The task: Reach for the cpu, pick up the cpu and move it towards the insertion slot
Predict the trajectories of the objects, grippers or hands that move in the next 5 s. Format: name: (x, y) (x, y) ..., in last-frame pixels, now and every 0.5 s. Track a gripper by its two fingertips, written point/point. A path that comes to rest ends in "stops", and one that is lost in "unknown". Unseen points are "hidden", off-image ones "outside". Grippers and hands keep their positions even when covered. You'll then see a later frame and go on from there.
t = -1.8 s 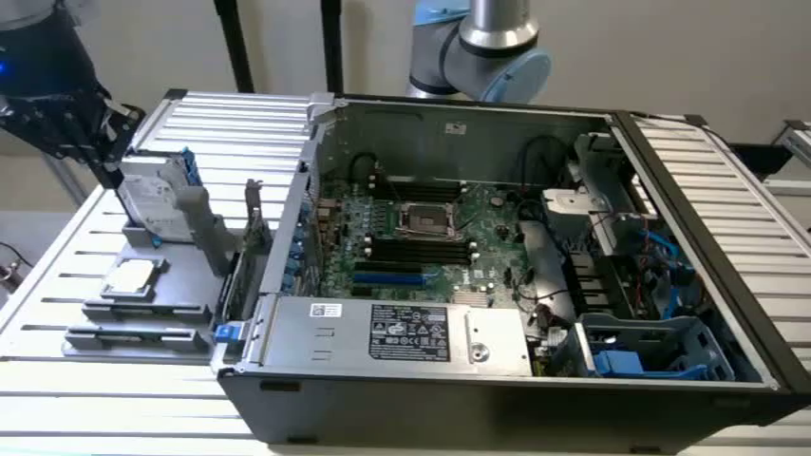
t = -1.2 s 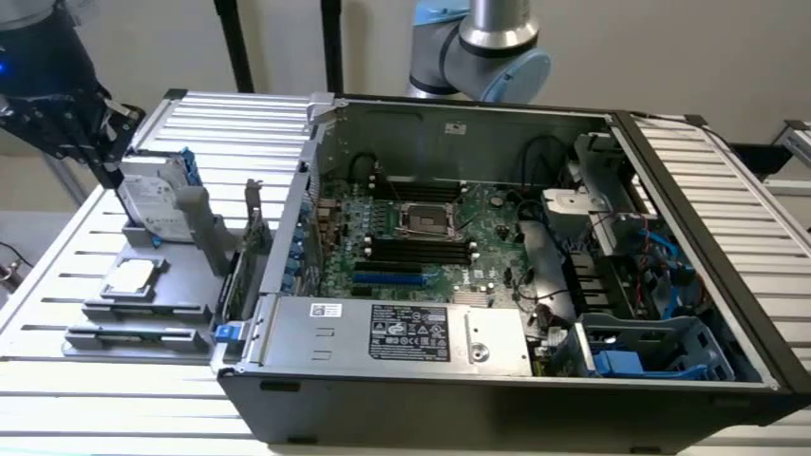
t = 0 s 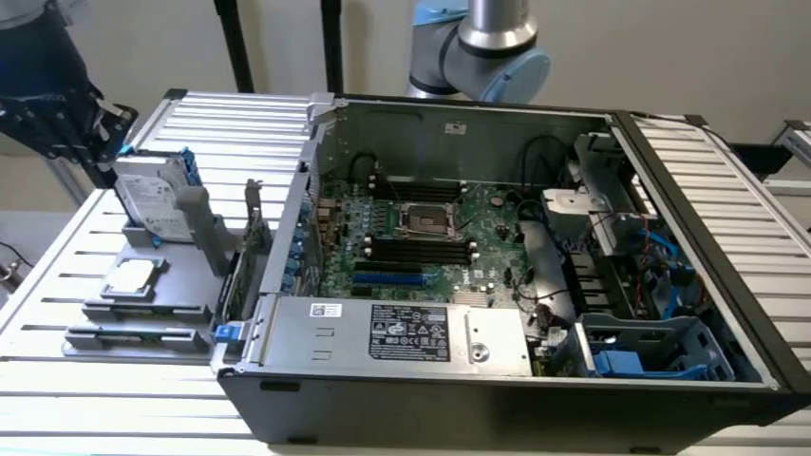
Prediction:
gripper: (109, 185)/(109, 185) (96, 186)/(95, 186) (88, 189)/(87, 189) (85, 193)/(84, 193) (87, 193)/(82, 193) (98, 193)/(70, 193) (106, 194)/(62, 193) (113, 200)/(61, 199) (116, 208)/(64, 207) (119, 217)/(67, 216) (122, 226)/(71, 225)

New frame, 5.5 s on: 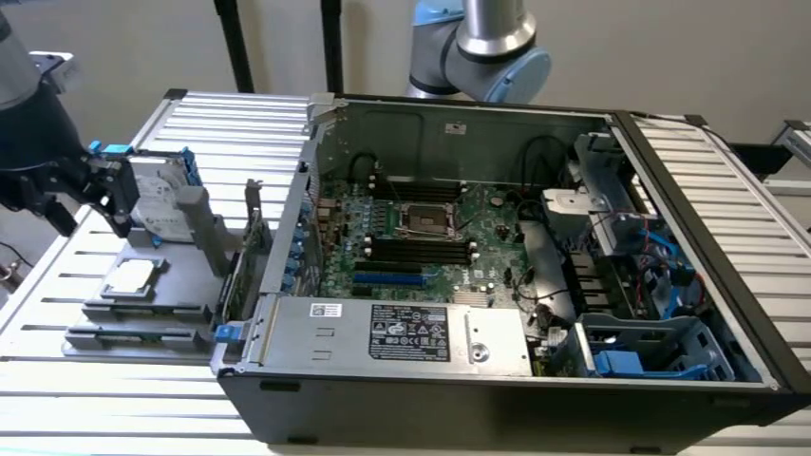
gripper: (125, 234)/(74, 233) (128, 240)/(79, 239) (131, 245)/(82, 244) (135, 250)/(86, 249) (138, 255)/(90, 254) (140, 259)/(94, 259) (143, 264)/(97, 263) (145, 267)/(99, 267) stops

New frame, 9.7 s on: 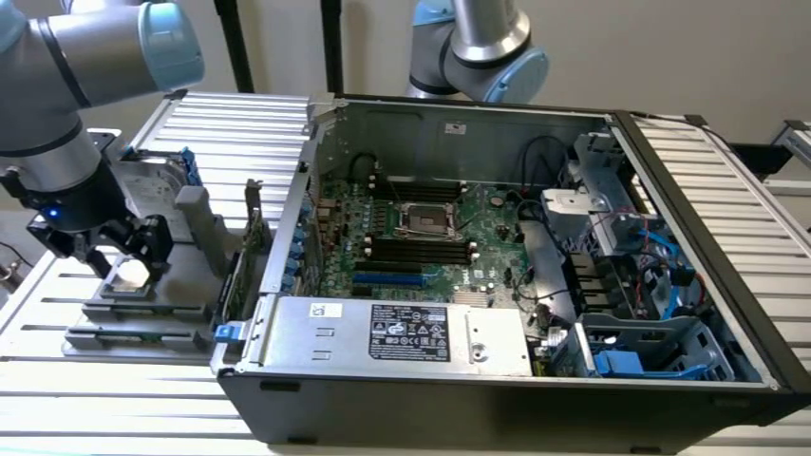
square silver CPU: (130, 275) (130, 275) (130, 275) (130, 275) (129, 272) (127, 269) (125, 266) (124, 263) (119, 255) (112, 243) (105, 232)
gripper: (157, 275)/(109, 274) (157, 275)/(109, 274) (157, 275)/(108, 274) (154, 276)/(112, 275) (154, 276)/(113, 275) (153, 276)/(115, 275) (151, 276)/(116, 275) (146, 270)/(110, 269) (139, 260)/(102, 259) (134, 250)/(95, 248) (129, 239)/(89, 237)

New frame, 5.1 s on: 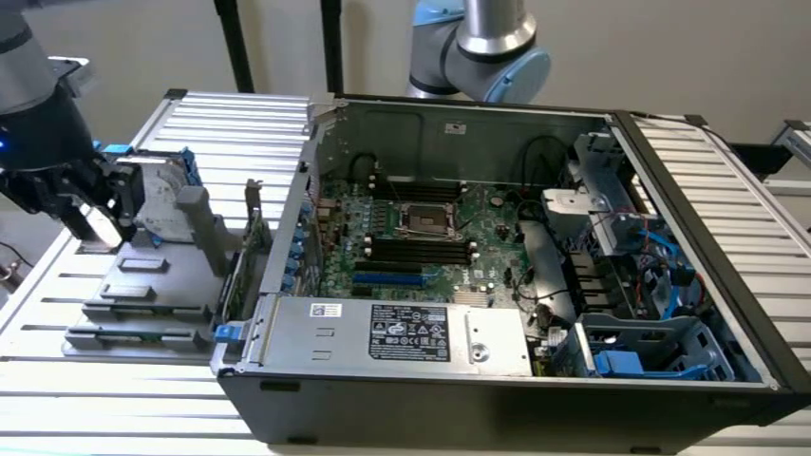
square silver CPU: (104, 229) (104, 219) (109, 205) (118, 193) (138, 188) (157, 183) (177, 178) (197, 173) (221, 172) (245, 171) (268, 170)
gripper: (129, 236)/(88, 235) (128, 225)/(86, 223) (133, 213)/(90, 211) (145, 199)/(100, 198) (162, 188)/(116, 186) (184, 183)/(138, 181) (207, 179)/(160, 178) (229, 176)/(183, 174) (252, 173)/(205, 172) (276, 172)/(229, 171) (299, 173)/(253, 171)

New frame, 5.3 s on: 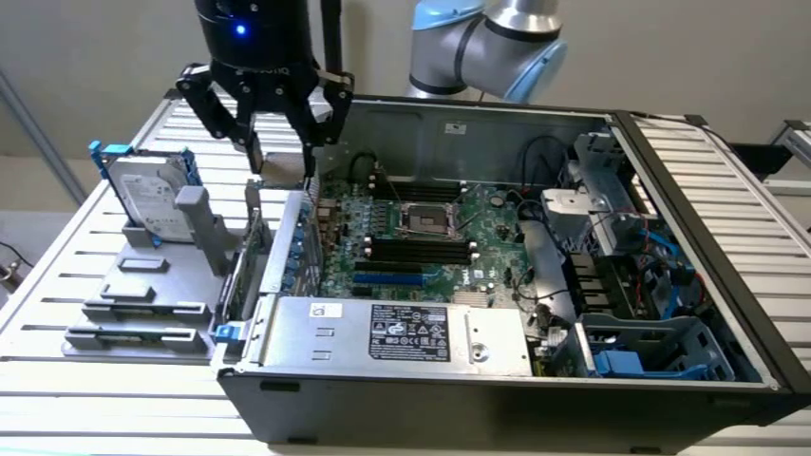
square silver CPU: (283, 170) (306, 170) (331, 170) (354, 170) (377, 169) (396, 165) (409, 158) (419, 150) (427, 142) (432, 134) (438, 127)
gripper: (313, 173)/(267, 171) (337, 174)/(290, 172) (360, 174)/(314, 172) (383, 174)/(337, 172) (406, 173)/(361, 171) (424, 169)/(380, 167) (435, 161)/(392, 159) (443, 152)/(402, 150) (450, 144)/(410, 142) (455, 135)/(416, 133) (458, 127)/(420, 125)

